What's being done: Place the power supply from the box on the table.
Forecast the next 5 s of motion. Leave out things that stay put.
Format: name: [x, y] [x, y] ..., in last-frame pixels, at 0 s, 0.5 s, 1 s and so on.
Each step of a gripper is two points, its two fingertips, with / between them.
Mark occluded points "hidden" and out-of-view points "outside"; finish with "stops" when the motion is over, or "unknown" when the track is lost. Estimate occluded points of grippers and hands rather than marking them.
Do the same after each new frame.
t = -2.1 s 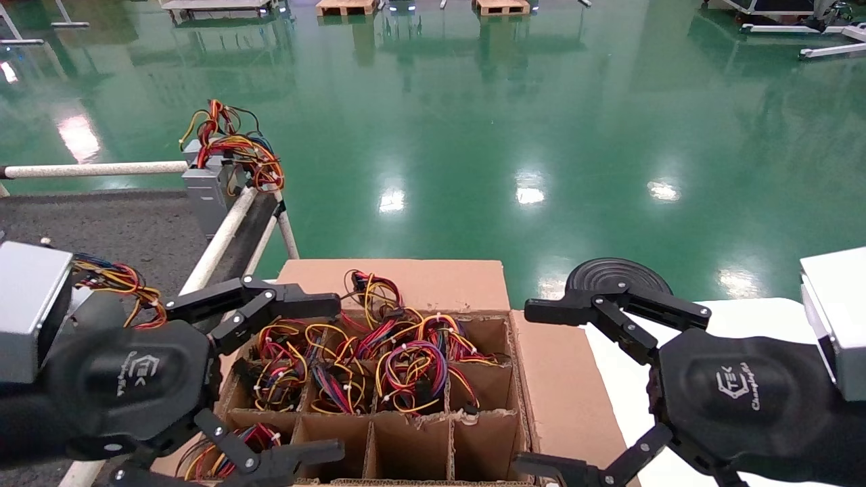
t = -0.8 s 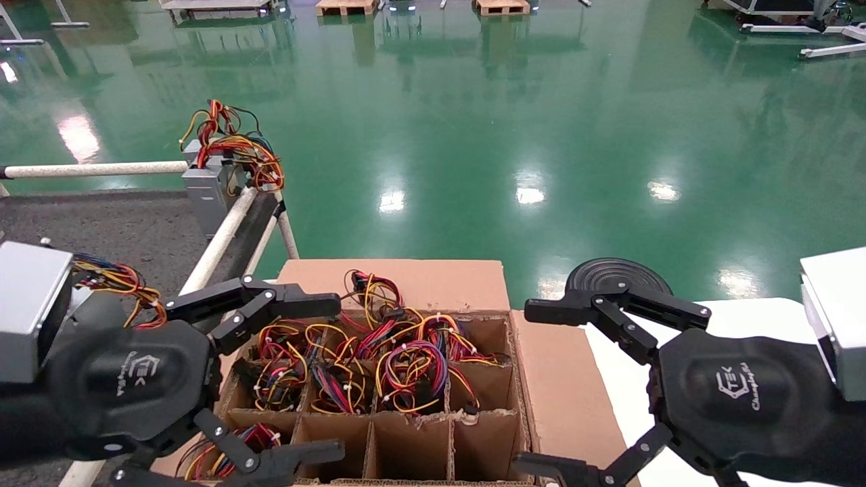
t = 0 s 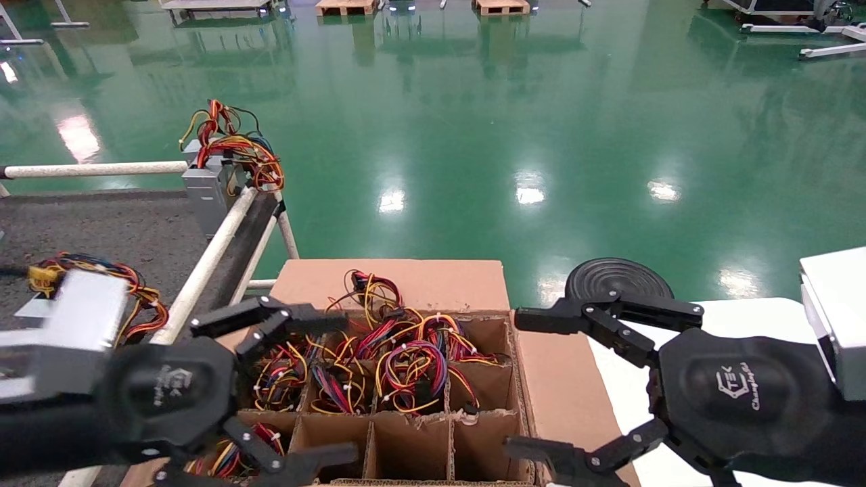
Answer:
robot's left gripper: [355, 447]/[349, 342] [376, 452]/[370, 361] [383, 453]/[387, 371] [381, 449]/[389, 374] [386, 439]/[392, 368] [389, 433]/[394, 364] [389, 415]/[393, 350] [387, 389]/[390, 328] [397, 378]/[399, 318] [406, 378]/[408, 318] [411, 383]/[413, 323]
robot's right gripper: [622, 483]/[620, 354] [607, 458]/[607, 368] [597, 427]/[597, 391] [595, 412]/[595, 404] stops

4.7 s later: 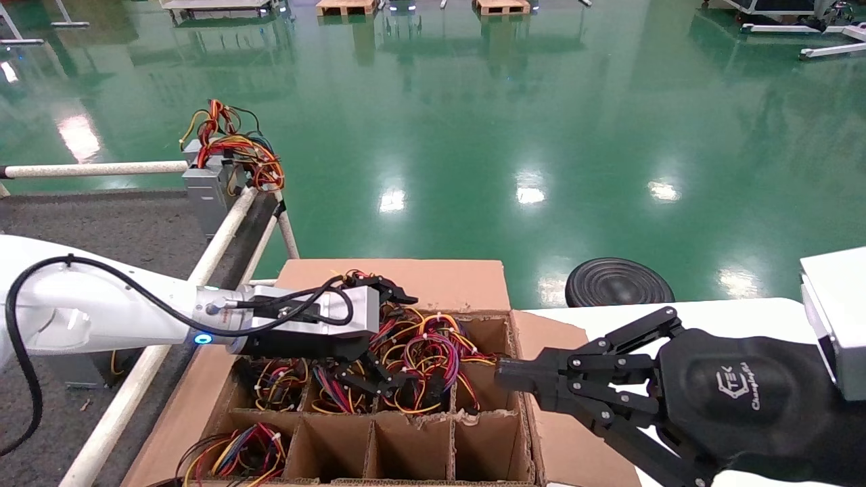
grey power supply with colored cables: [417, 387] [417, 387] [417, 387] [417, 387] [420, 386] [423, 387] [424, 388] [429, 383] [435, 366] [441, 333] [452, 238]
robot's left gripper: [409, 380]/[411, 320] [412, 386]/[414, 325] [413, 392]/[414, 332] [414, 393]/[416, 334] [419, 388]/[420, 340] [425, 379]/[426, 354] [429, 373]/[429, 362] [437, 339]/[437, 332] [448, 289]/[448, 283] [452, 236]/[452, 230] [446, 101]/[446, 94]

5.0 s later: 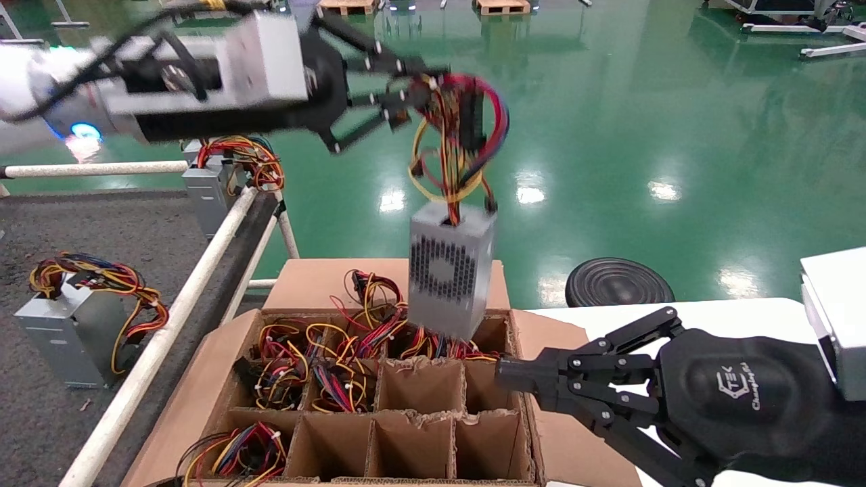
grey power supply with colored cables: [452, 238] [417, 184] [341, 181] [265, 178] [209, 181] [184, 195] [160, 209] [149, 223] [160, 237] stops
robot's left gripper: [446, 101]/[446, 94] [398, 4]/outside [303, 37]/[302, 31] [214, 59]/[213, 54] [133, 57]/[131, 52] [84, 66]/[82, 61] [75, 88]/[72, 83] [99, 118]/[98, 114] [131, 143]/[130, 138] [144, 149]/[143, 144] [149, 152]/[146, 145]

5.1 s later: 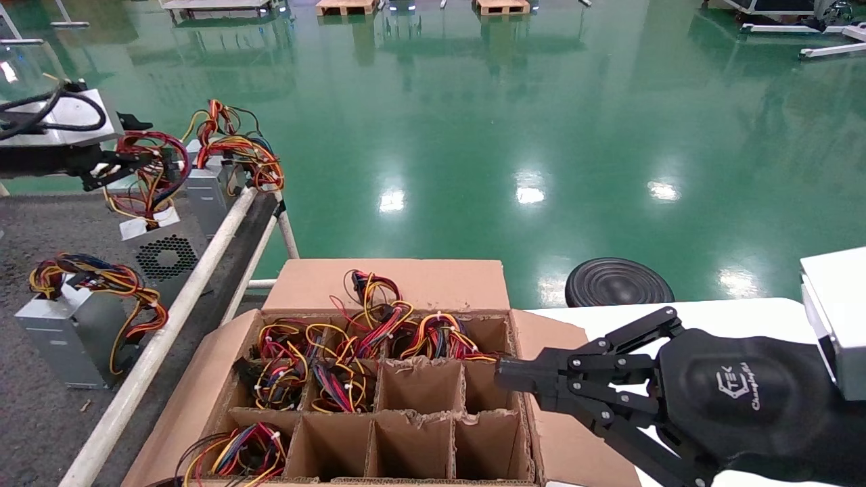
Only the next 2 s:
robot's left gripper: [150, 153]/[146, 144] [157, 162]/[148, 136] [179, 158]/[160, 108] [205, 147]/[184, 85] [212, 146]/[191, 83]

